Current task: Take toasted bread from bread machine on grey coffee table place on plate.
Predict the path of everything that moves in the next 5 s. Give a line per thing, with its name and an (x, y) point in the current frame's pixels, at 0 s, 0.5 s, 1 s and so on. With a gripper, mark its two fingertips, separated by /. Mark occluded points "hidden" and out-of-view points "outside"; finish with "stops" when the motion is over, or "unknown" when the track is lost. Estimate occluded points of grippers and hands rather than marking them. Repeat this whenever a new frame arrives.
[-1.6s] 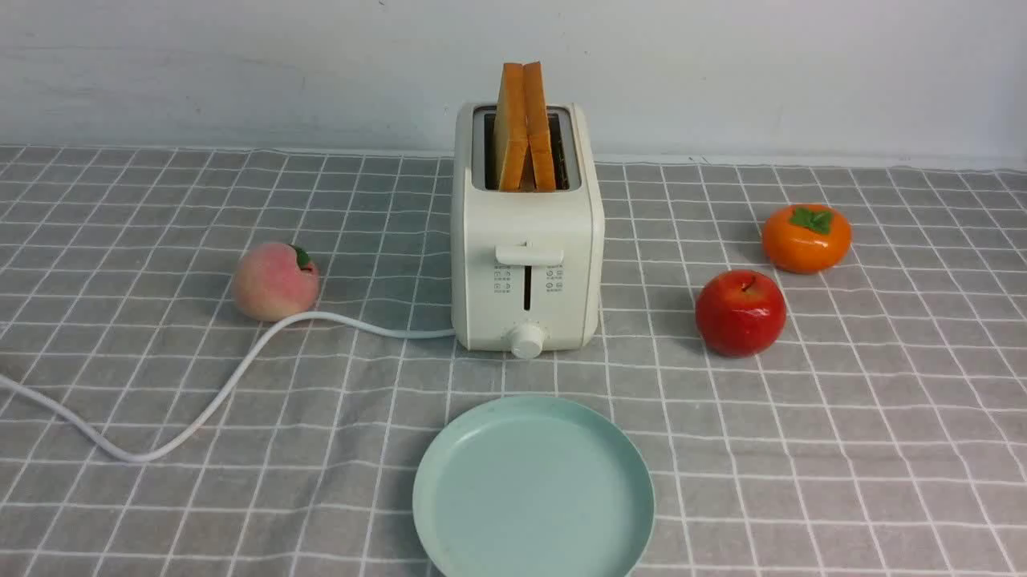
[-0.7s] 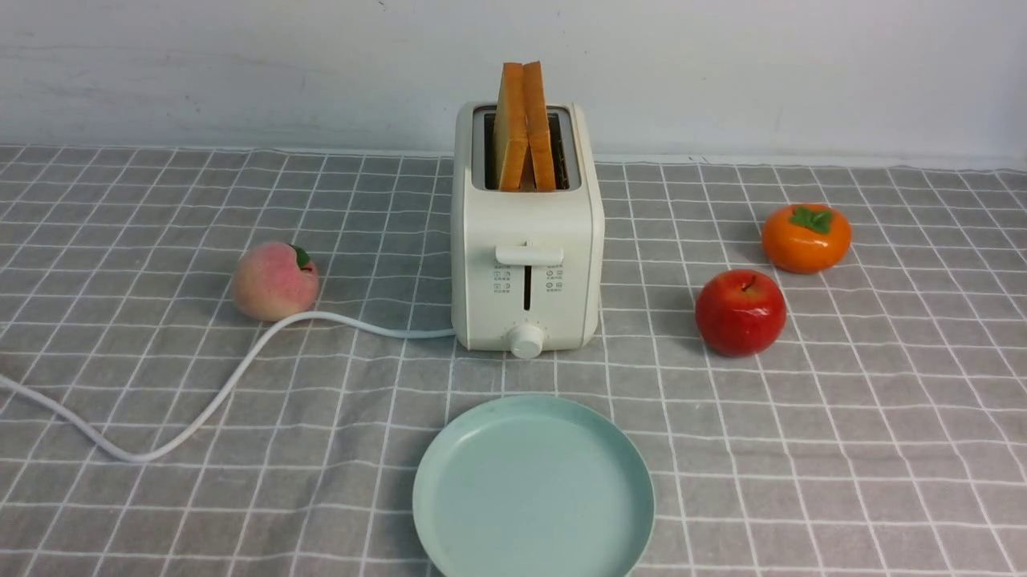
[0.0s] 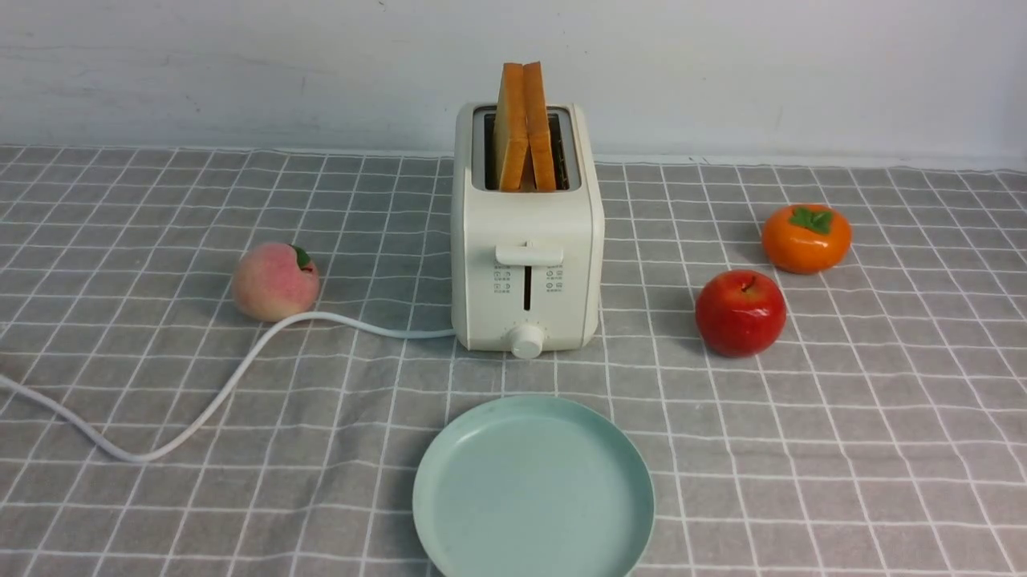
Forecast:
toast slice: (510, 139) (510, 139) (510, 139) (510, 139) (507, 136) (514, 105) (529, 185) (556, 432) (557, 489) (509, 506) (509, 506)
robot's left gripper: outside (209, 369)/(209, 369) (438, 174)/(439, 174) (496, 145)/(545, 152) (513, 150)/(520, 150) (501, 15)/(506, 16) (485, 249)/(491, 250) (529, 448)/(534, 448) (499, 475)/(514, 476) (363, 436)/(387, 440) (183, 348)/(183, 348)
robot's right gripper: outside outside outside outside outside outside outside outside outside (976, 386)/(993, 388) (683, 198)/(713, 195)

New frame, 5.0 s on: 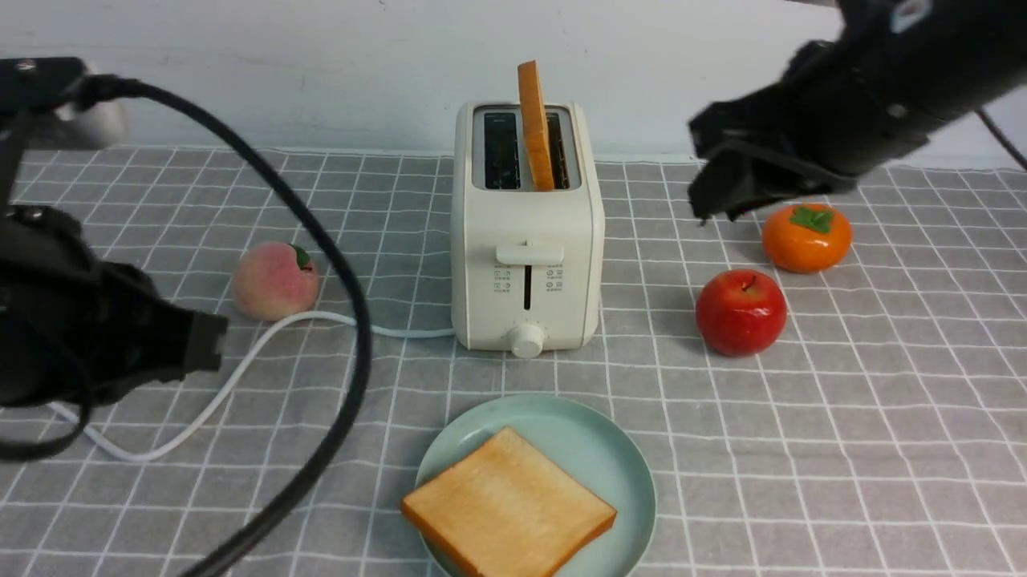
toast slice: (538, 138) (540, 138) (583, 89) (619, 100) (553, 309) (505, 476) (526, 481) (538, 495) stops
robot's left gripper: (183, 348)/(183, 348) (44, 550)/(44, 550) outside (22, 556)/(22, 556) (59, 547)/(59, 547) (67, 560)/(67, 560) (67, 560)/(67, 560) (83, 465)/(83, 465) (78, 358)/(78, 358) stops
robot's right gripper: (683, 198)/(713, 195) (512, 117)/(578, 114) (552, 119)/(564, 117) outside (559, 393)/(571, 393) (526, 451)/(537, 451) (576, 428)/(622, 420) (940, 188)/(940, 188) outside outside outside

